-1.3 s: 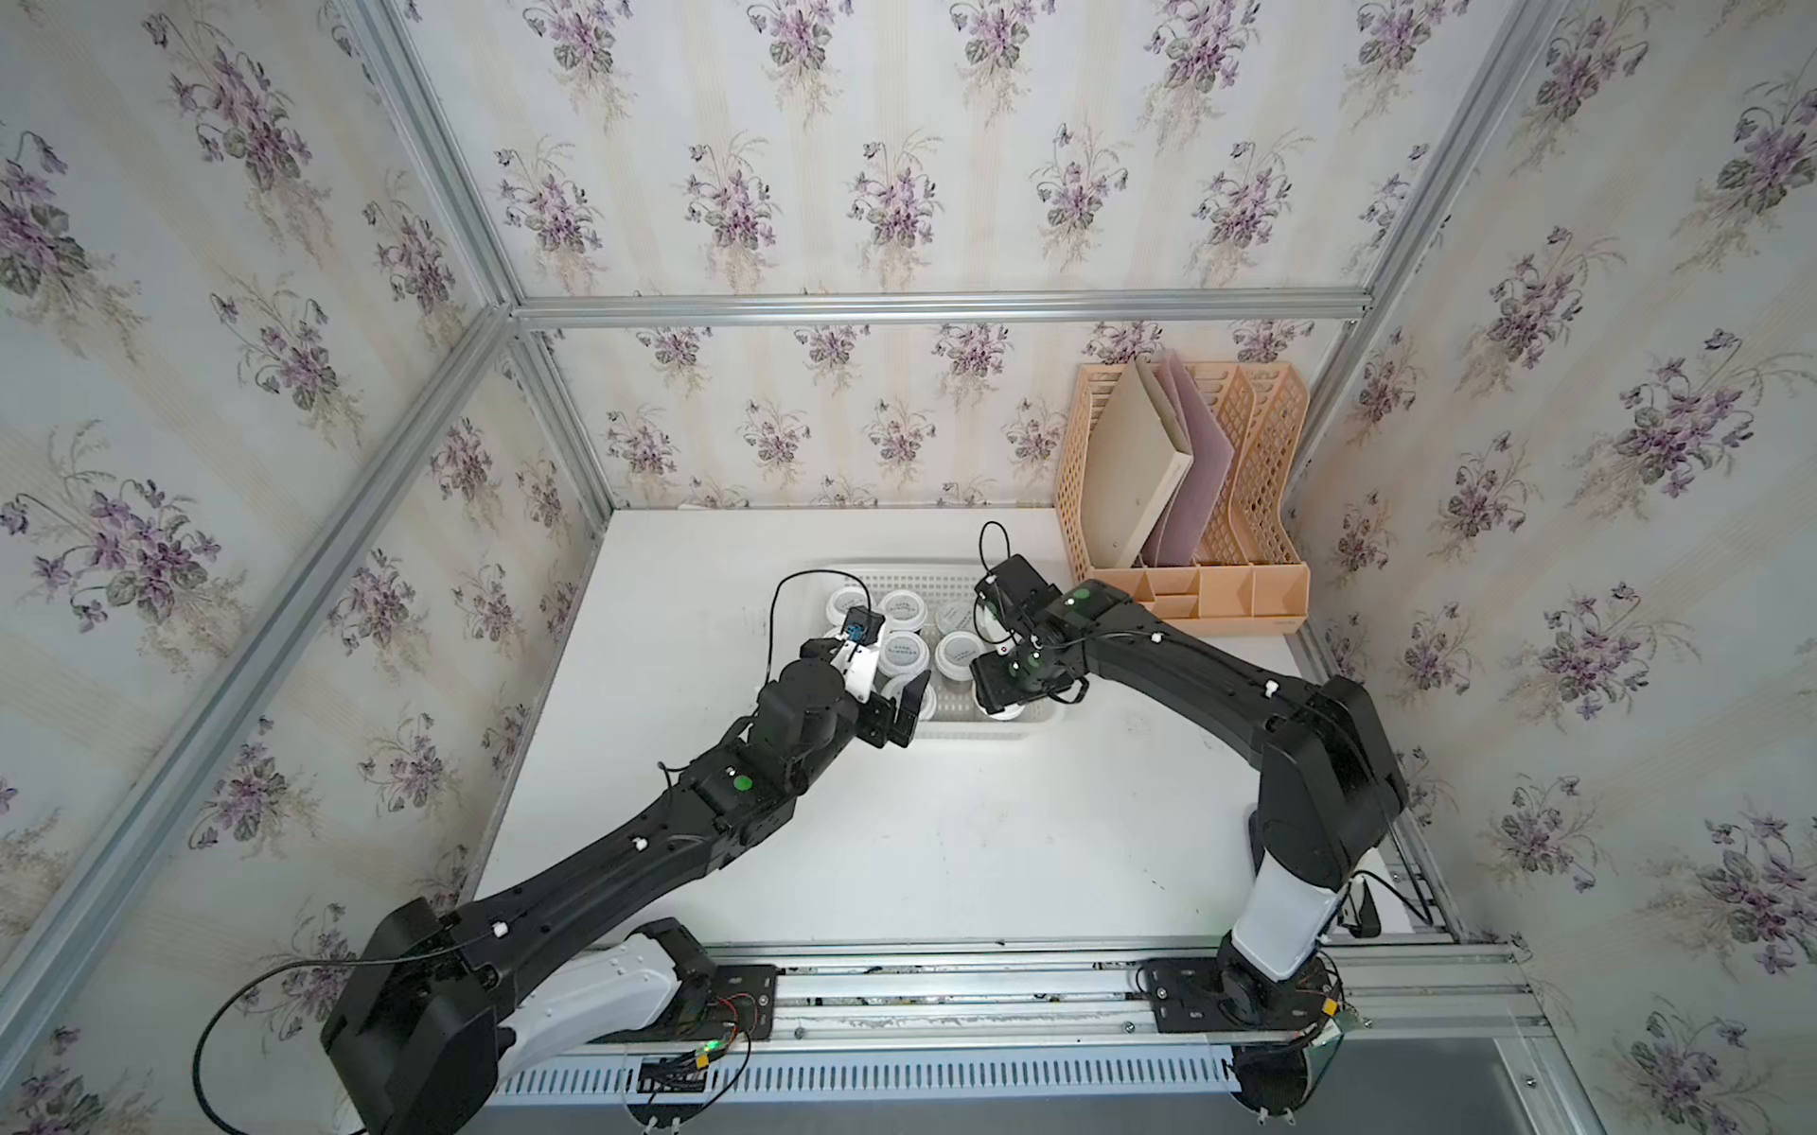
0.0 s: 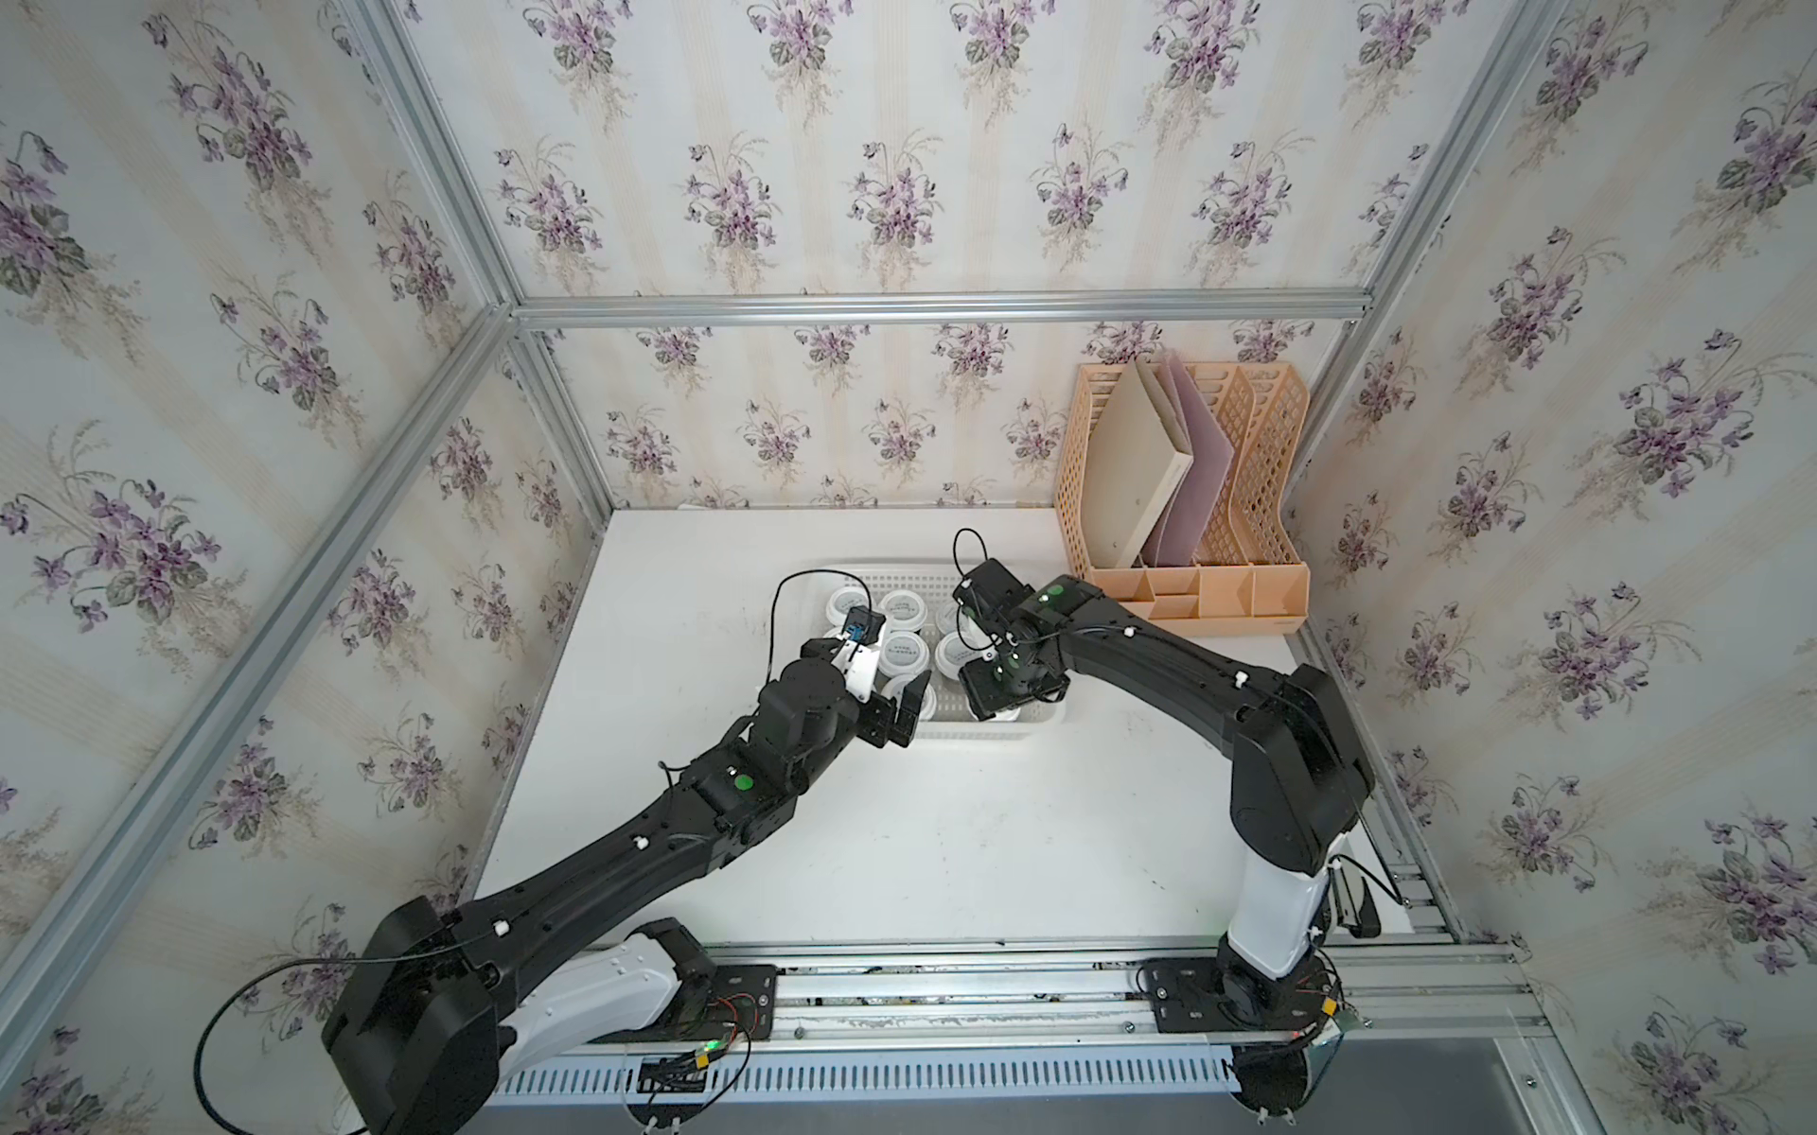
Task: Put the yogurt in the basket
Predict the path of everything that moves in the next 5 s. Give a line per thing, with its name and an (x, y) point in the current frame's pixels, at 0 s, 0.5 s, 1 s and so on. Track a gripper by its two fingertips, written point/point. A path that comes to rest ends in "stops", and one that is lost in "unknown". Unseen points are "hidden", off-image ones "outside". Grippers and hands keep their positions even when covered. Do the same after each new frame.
robot's left gripper: (859, 641)/(928, 674) (859, 641)/(928, 674) (859, 641)/(928, 675) (859, 641)/(928, 675) (859, 641)/(928, 674) (859, 641)/(928, 675) (859, 641)/(928, 675) (861, 640)/(929, 674) (861, 640)/(929, 673) (858, 640)/(927, 674) (707, 655)/(787, 661)
robot's right gripper: (976, 708)/(1017, 692) (967, 709)/(1008, 694) (961, 711)/(1004, 695) (954, 709)/(1009, 688) (979, 689)/(1021, 675) (975, 685)/(1014, 672) (972, 689)/(1010, 677) (960, 690)/(997, 678) (956, 691)/(993, 678) (971, 648)/(1033, 631) (1072, 633)/(1146, 625)

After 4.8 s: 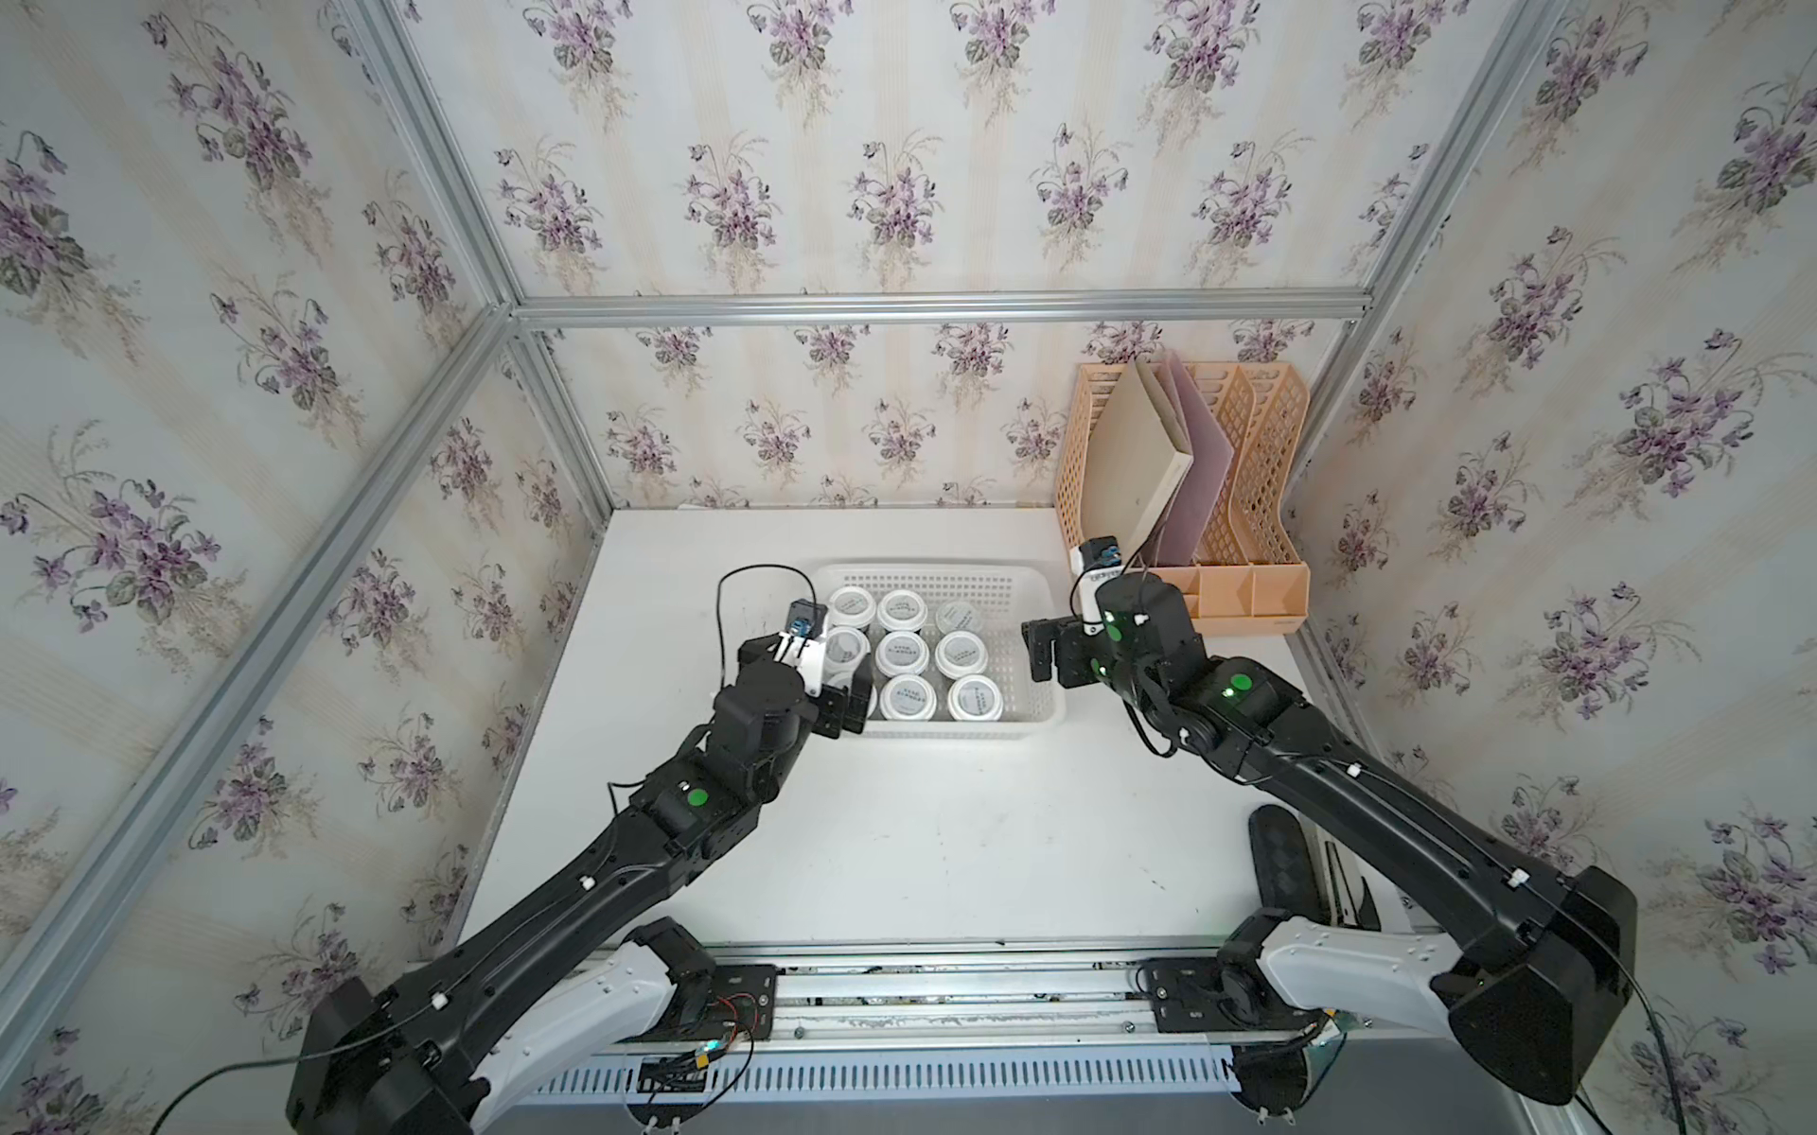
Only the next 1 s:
robot's left gripper: (788, 635)/(865, 657) (682, 698)/(756, 702) (692, 673)/(761, 678)
robot's right gripper: (1028, 627)/(1101, 614) (1152, 670)/(1226, 676) (1153, 654)/(1222, 660)

